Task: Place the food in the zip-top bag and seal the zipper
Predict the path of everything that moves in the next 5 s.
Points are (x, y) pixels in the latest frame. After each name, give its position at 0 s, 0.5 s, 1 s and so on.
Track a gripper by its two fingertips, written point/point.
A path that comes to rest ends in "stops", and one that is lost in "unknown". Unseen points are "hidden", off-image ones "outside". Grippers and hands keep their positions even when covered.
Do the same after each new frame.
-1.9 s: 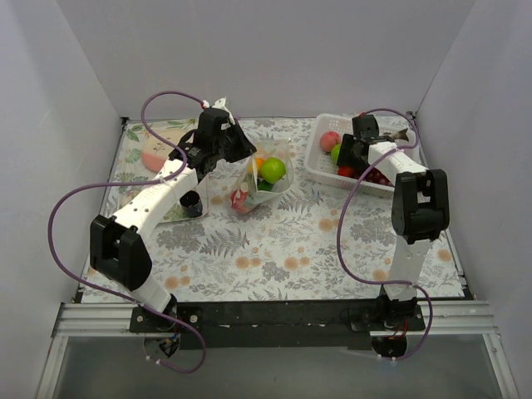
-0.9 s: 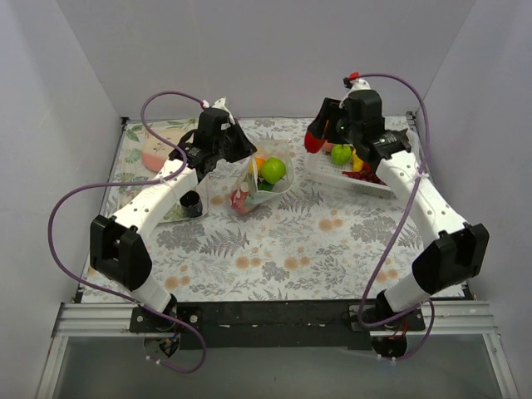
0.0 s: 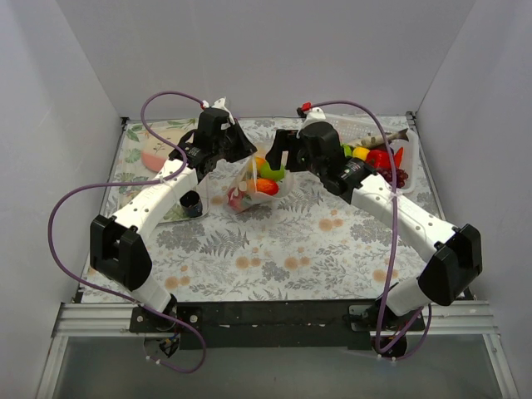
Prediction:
bumpy green fruit: (343, 153) (341, 154) (341, 154) (341, 154) (341, 154) (336, 158) (346, 140) (287, 160) (279, 185) (276, 189) (275, 190)
robot's right gripper: (268, 156)/(292, 154) (349, 131)/(374, 138) (349, 144)/(370, 148) (335, 141)/(354, 144) (330, 150)/(351, 147) (328, 156)/(343, 153) (336, 133)/(354, 133) (274, 156)/(292, 150) (267, 159)/(292, 151) (330, 140)/(353, 139) (344, 153)/(366, 145)

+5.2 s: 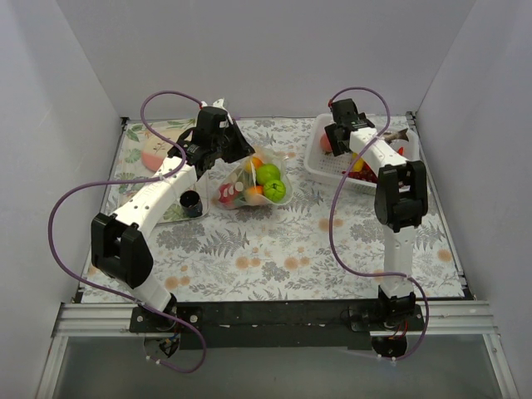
clear zip-top bag with white dots: (256, 180) (256, 180) (256, 180) (257, 180) (256, 180) (255, 181) (255, 181) (256, 181) (255, 188) (257, 199) (261, 205)
red-orange mango: (257, 195) (257, 195) (258, 195) (259, 195) (259, 195) (259, 195) (257, 195) (255, 196) (255, 202) (263, 213) (270, 220)
bumpy green fruit: (274, 190) (274, 190) (275, 190) (276, 190) (277, 190) (277, 189) (277, 190) (276, 191) (275, 199) (286, 224) (295, 246)
yellow pear: (357, 160) (357, 158) (354, 147) (325, 145) (282, 163) (261, 174) (243, 177) (243, 177) (241, 183) (254, 193) (268, 200)
smooth green apple: (268, 175) (268, 175) (268, 175) (269, 175) (269, 175) (269, 176) (270, 177) (270, 177) (268, 181) (275, 188) (283, 194)
orange fruit: (253, 165) (253, 165) (253, 165) (254, 165) (254, 165) (254, 164) (254, 164) (256, 164) (253, 168) (258, 174) (265, 177)
red bell pepper: (373, 165) (369, 165) (369, 162) (374, 158) hidden (347, 155) stops
robot's left gripper: (252, 151)/(254, 150) (252, 151)/(253, 150) (253, 151)/(254, 150) (253, 151)/(254, 150) (254, 151)/(256, 151) (254, 150)/(255, 150) (254, 150)/(256, 149) (256, 151)/(258, 151) (248, 151)/(250, 150) (251, 168)/(253, 165) (267, 193)/(283, 190)
robot's right gripper: (345, 151)/(367, 143) (356, 157)/(370, 151) (349, 133)/(365, 130) (329, 129)/(347, 128) (277, 151)/(295, 147) (265, 160)/(285, 157) (266, 157)/(290, 155) (304, 153)/(311, 154) (312, 164)/(320, 160) (311, 177)/(319, 173) (312, 216)/(326, 216)

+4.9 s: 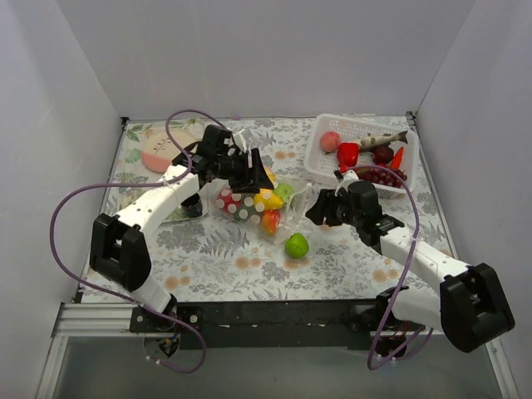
clear zip-top bag with white dots: (260, 205) (262, 204) (263, 201) (261, 199) (260, 198) (262, 198) (265, 199) (266, 198) (272, 193) (283, 183) (282, 179)
red-orange mango: (270, 220) (273, 221) (280, 223) (281, 223) (281, 222) (287, 220) (286, 218) (289, 216) (299, 208) (308, 196) (306, 194)
bumpy green fruit: (297, 245) (290, 250) (288, 253) (285, 254) (285, 254) (284, 254) (284, 254) (287, 250) (299, 222) (319, 181) (306, 175)
yellow pear: (268, 199) (268, 203) (268, 208) (270, 209) (271, 211) (273, 207) (271, 203) (273, 202) (281, 201) (287, 194) (276, 189)
smooth green apple: (283, 193) (283, 195) hidden hidden hidden hidden (288, 195) (289, 194) (296, 189) (303, 181) (295, 179)
orange fruit: (265, 177) hidden hidden (258, 171) (260, 172) (260, 170) hidden hidden (278, 179) (289, 169) (286, 165)
robot's left gripper: (261, 191)/(274, 187) (272, 195)/(296, 199) (276, 193)/(293, 200) (277, 197)/(293, 205) (283, 203)/(286, 205) (288, 196)/(290, 197) (286, 192)/(288, 193) (286, 190)/(288, 191) (291, 175)/(293, 175) (290, 156)/(291, 156) (281, 154)/(283, 153)
robot's right gripper: (307, 212)/(320, 211) (302, 238)/(322, 236) (306, 246)/(326, 244) (306, 248)/(326, 245) (303, 247)/(323, 243) (295, 257)/(315, 245) (277, 262)/(296, 245) (278, 256)/(290, 247) (293, 228)/(306, 222) (328, 170)/(345, 170) (300, 175)/(314, 174)

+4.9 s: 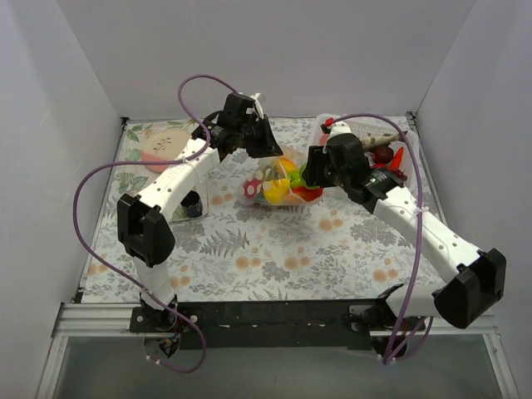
clear zip-top bag with white dots: (281, 179) (284, 179) (283, 178) (283, 179) (282, 180) (277, 182) (268, 183) (271, 186) (273, 183) (271, 173) (274, 164)
red-orange mango: (306, 192) (304, 197) (299, 194) (303, 197) (300, 200) (296, 201) (284, 203) (288, 205) (289, 201) (263, 189) (258, 179)
bumpy green fruit: (309, 175) (299, 176) (294, 170) (295, 174) (292, 175) (289, 177) (280, 177) (282, 180) (278, 173) (277, 162) (281, 157)
yellow pear: (276, 190) (274, 185) (270, 180) (273, 183) (272, 184) (267, 185) (257, 184) (262, 188) (260, 185) (261, 173) (263, 165)
smooth green apple: (295, 179) (296, 179) (297, 180) (300, 181) (298, 183) (295, 185) (285, 188) (291, 191) (289, 189) (280, 186) (278, 179)
orange fruit: (285, 166) (287, 162) (286, 160) (287, 164) (286, 165) (282, 167) (275, 168) hidden hidden (294, 173) (296, 173)
robot's left gripper: (282, 154)/(283, 153) (286, 151)/(287, 151) (283, 150)/(285, 149) (283, 152)/(284, 151) (282, 153)/(283, 152) (278, 155)/(280, 154) (270, 153)/(271, 152) (271, 156)/(272, 155) (269, 155)/(270, 154) (259, 147)/(269, 142) (233, 155)/(255, 152)
robot's right gripper: (305, 174)/(321, 172) (290, 174)/(306, 173) (283, 166)/(308, 164) (313, 150)/(326, 153) (319, 151)/(329, 157) (320, 159)/(329, 163) (299, 157)/(309, 152) (279, 161)/(292, 150) (285, 156)/(285, 156) (278, 149)/(278, 149) (289, 149)/(289, 149)

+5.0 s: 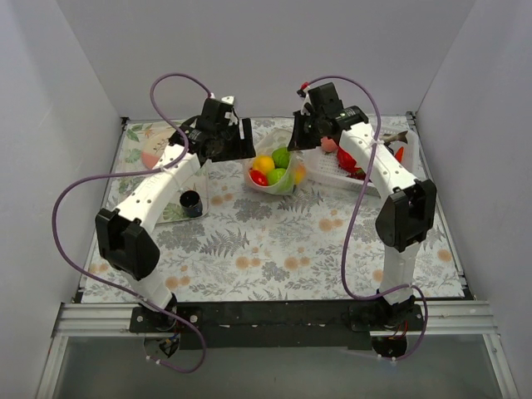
clear zip-top bag with white dots: (274, 164) (274, 163) (274, 165) (270, 166) (265, 165) (265, 165) (265, 165) (265, 164) (265, 164) (268, 166) (275, 176)
red-orange mango: (258, 178) (258, 176) (255, 175) (253, 170) (247, 170) (247, 170) (247, 170) (247, 170) (248, 170) (250, 170) (256, 172)
bumpy green fruit: (282, 157) (281, 156) (284, 160) (282, 163) (276, 162) (276, 162) (276, 162) (276, 161) (276, 160) (279, 163) (288, 174)
smooth green apple: (278, 179) (279, 177) (276, 181) (273, 180) (265, 181) (265, 181) (265, 181) (265, 181) (266, 179) (268, 180) (273, 184)
orange fruit: (296, 173) (295, 171) (295, 178) (291, 183) (284, 183) (284, 183) (283, 183) (283, 182) (284, 181) (288, 183) (299, 194)
robot's left gripper: (232, 156)/(254, 153) (237, 160)/(256, 158) (245, 158)/(246, 158) (241, 151)/(243, 151) (241, 147)/(242, 147) (239, 147)/(241, 147) (240, 147)/(242, 147) (240, 147)/(242, 147) (240, 147)/(242, 147) (240, 147)/(241, 147) (234, 139)/(235, 139)
robot's right gripper: (288, 149)/(288, 149) (289, 146)/(289, 146) (288, 153)/(289, 153) (291, 165)/(309, 155) (308, 184)/(327, 172) (296, 187)/(308, 180) (289, 167)/(301, 159) (284, 168)/(295, 159) (286, 165)/(294, 159) (290, 160)/(290, 160) (301, 169)/(301, 169)

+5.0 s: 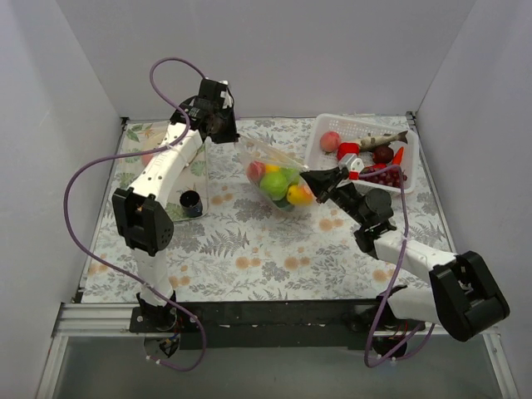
clear zip-top bag with white dots: (275, 176) (272, 180) (271, 180) (272, 182) (271, 183) (270, 184) (269, 185) (270, 186) (273, 191) (276, 190) (272, 186)
red-orange mango: (256, 172) (255, 173) (253, 176) hidden (253, 187) (251, 188) (250, 189) (252, 187) (255, 184) (258, 180) (254, 176)
bumpy green fruit: (288, 175) (285, 180) (285, 182) (285, 181) (285, 181) (285, 181) (285, 181) (286, 182) stops
smooth green apple: (274, 185) (268, 191) (268, 192) (269, 197) (269, 201) (268, 202) (268, 204) (268, 202) (268, 198) (271, 198) (267, 194)
orange fruit: (299, 195) (288, 204) (288, 202) (289, 204) (289, 206) (288, 207) (288, 208) (289, 207) (289, 209) (292, 211) (287, 207)
robot's left gripper: (235, 139)/(236, 139) (233, 142)/(249, 139) (272, 167)/(282, 162) (285, 182)/(290, 176) (281, 192)/(289, 183) (283, 193)/(290, 185) (285, 194)/(287, 190) (283, 192)/(285, 189) (268, 177)/(270, 174) (246, 157)/(248, 154) (234, 142)/(236, 139)
robot's right gripper: (301, 170)/(301, 170) (294, 186)/(294, 186) (293, 185)/(293, 185) (293, 186)/(293, 186) (288, 190)/(288, 190) (285, 191)/(285, 191) (285, 192)/(285, 192) (287, 193)/(287, 193) (292, 194)/(292, 194) stops

